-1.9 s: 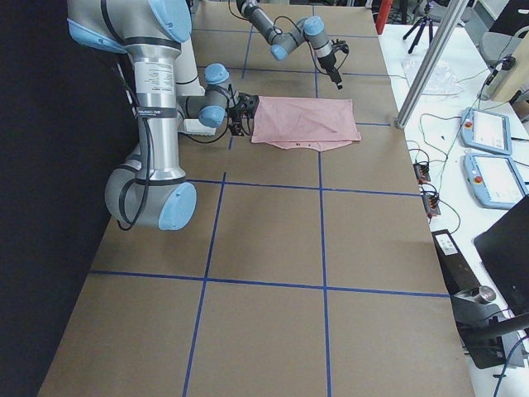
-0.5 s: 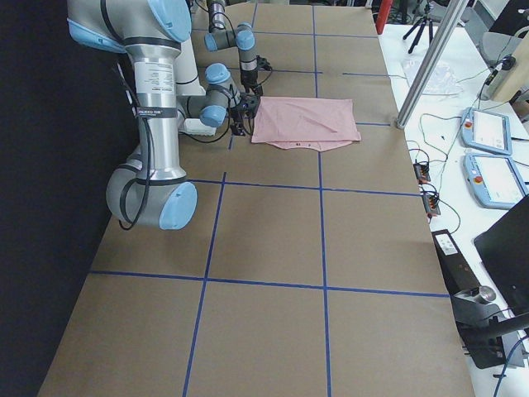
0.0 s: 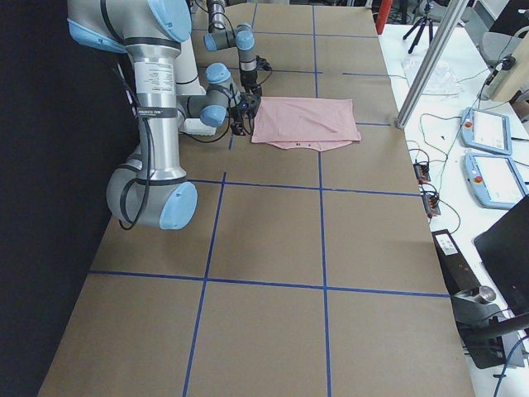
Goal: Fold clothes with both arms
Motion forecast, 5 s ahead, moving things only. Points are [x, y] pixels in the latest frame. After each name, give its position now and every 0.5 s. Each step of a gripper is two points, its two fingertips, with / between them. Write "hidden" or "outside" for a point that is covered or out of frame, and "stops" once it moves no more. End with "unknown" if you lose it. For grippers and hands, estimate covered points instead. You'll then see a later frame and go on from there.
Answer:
robot's left gripper: [248, 96]/[256, 103] [251, 96]/[259, 102] [252, 96]/[260, 103] [256, 100]/[257, 101] [258, 98]/[258, 98] stops
robot's right gripper: [250, 117]/[244, 135] [251, 117]/[245, 135] [251, 118]/[245, 135] [251, 118]/[245, 135] [251, 123]/[244, 140] [256, 122]/[248, 137] [266, 122]/[257, 135] [266, 127]/[256, 139] [265, 130]/[255, 141] [263, 133]/[257, 140] [261, 135]/[257, 139]

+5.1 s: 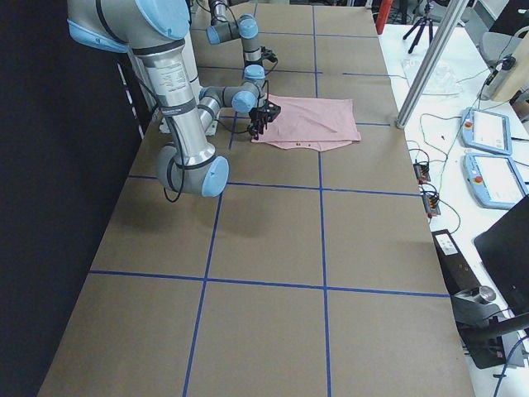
pink shirt: [305, 122] [305, 122] [305, 122] [305, 122] [305, 122] [303, 122] [296, 121] [288, 121] [282, 121] [286, 122] [294, 123]
robot's left gripper: [259, 95]/[259, 95] [259, 95]/[259, 95] [259, 95]/[259, 95] [259, 95]/[259, 95] [259, 95]/[259, 95] [259, 93]/[259, 94] [251, 88]/[252, 88] [233, 83]/[233, 83] [238, 82]/[239, 82] [261, 86]/[261, 86] [277, 87]/[277, 87]
robot's right gripper: [261, 134]/[257, 139] [263, 129]/[254, 140] [263, 131]/[254, 142] [262, 134]/[255, 141] [259, 135]/[257, 139] [259, 130]/[258, 131] [255, 123]/[255, 124] [237, 113]/[237, 114] [248, 116]/[247, 117] [267, 122]/[266, 123] [285, 124]/[284, 125]

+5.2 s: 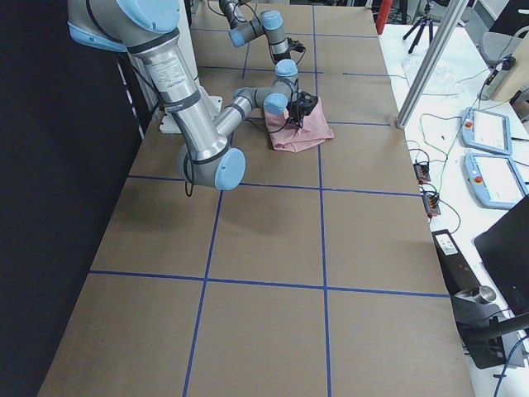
pink shirt: [298, 124] [310, 125] [323, 126] [334, 127] [339, 126] stops
robot's left gripper: [289, 89]/[289, 90] [313, 89]/[313, 89] [323, 89]/[323, 89] [332, 91]/[332, 91] [342, 86]/[349, 90] [343, 80]/[353, 85] [327, 64]/[334, 68] [314, 37]/[317, 44] [310, 5]/[307, 13] outside/[299, 0] outside/[297, 1]
robot's right gripper: [299, 125]/[298, 126] [328, 127]/[328, 128] [339, 118]/[338, 120] [346, 124]/[346, 125] [363, 121]/[358, 128] [372, 113]/[364, 129] [364, 127]/[361, 143] [338, 165]/[341, 183] [308, 209]/[314, 235] [290, 232]/[293, 260] [287, 241]/[290, 270]

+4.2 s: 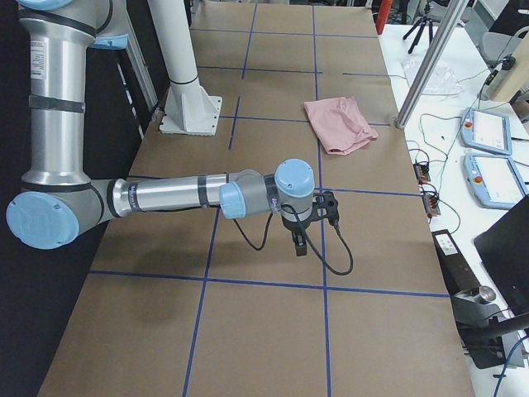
robot's left gripper: outside/[301, 3] outside/[298, 2] outside outside outside outside stops
robot's right gripper: [296, 222]/[301, 250] [288, 237]/[292, 265] [285, 245]/[286, 274] [279, 251]/[278, 280] [281, 240]/[278, 269] [281, 240]/[280, 270] [282, 241]/[281, 270] [286, 242]/[285, 272] stops

